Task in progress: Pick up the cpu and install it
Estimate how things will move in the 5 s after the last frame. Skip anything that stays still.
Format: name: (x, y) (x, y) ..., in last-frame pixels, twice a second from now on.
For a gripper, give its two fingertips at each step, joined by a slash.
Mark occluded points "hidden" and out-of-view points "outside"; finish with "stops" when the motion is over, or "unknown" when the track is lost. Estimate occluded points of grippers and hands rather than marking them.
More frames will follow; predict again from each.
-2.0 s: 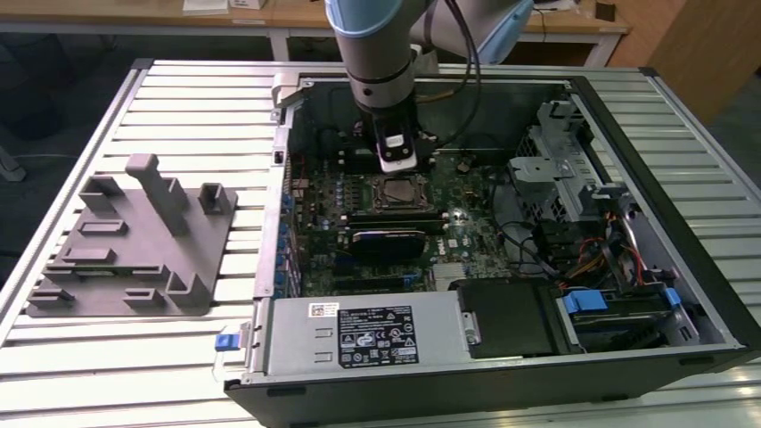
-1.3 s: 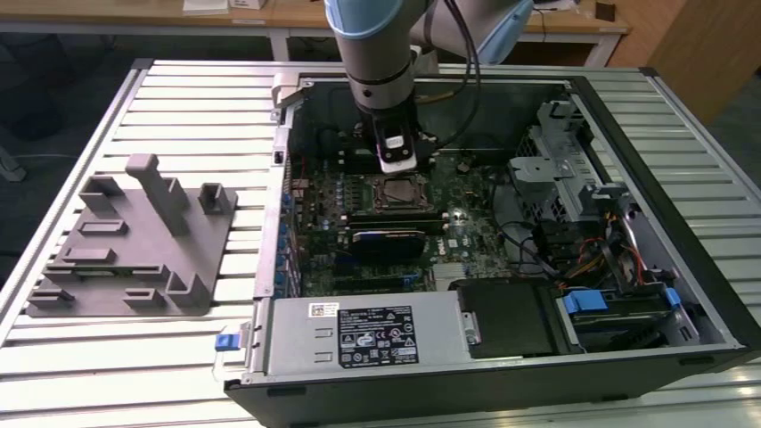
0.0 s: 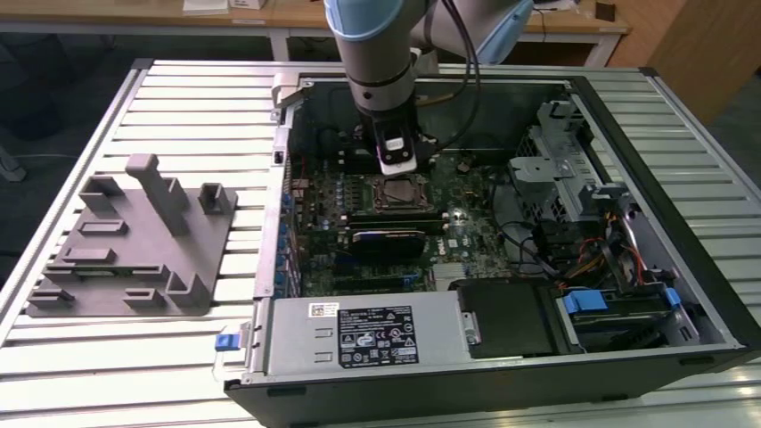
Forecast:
gripper: (400, 172)/(400, 172) (400, 171)/(399, 171) (400, 169)/(399, 169) (400, 167)/(400, 166) (401, 161)/(400, 161) (401, 157)/(401, 157) (401, 156)/(401, 156) (401, 157)/(401, 157) (401, 162)/(401, 162) (401, 169)/(400, 169) (398, 176)/(398, 176)

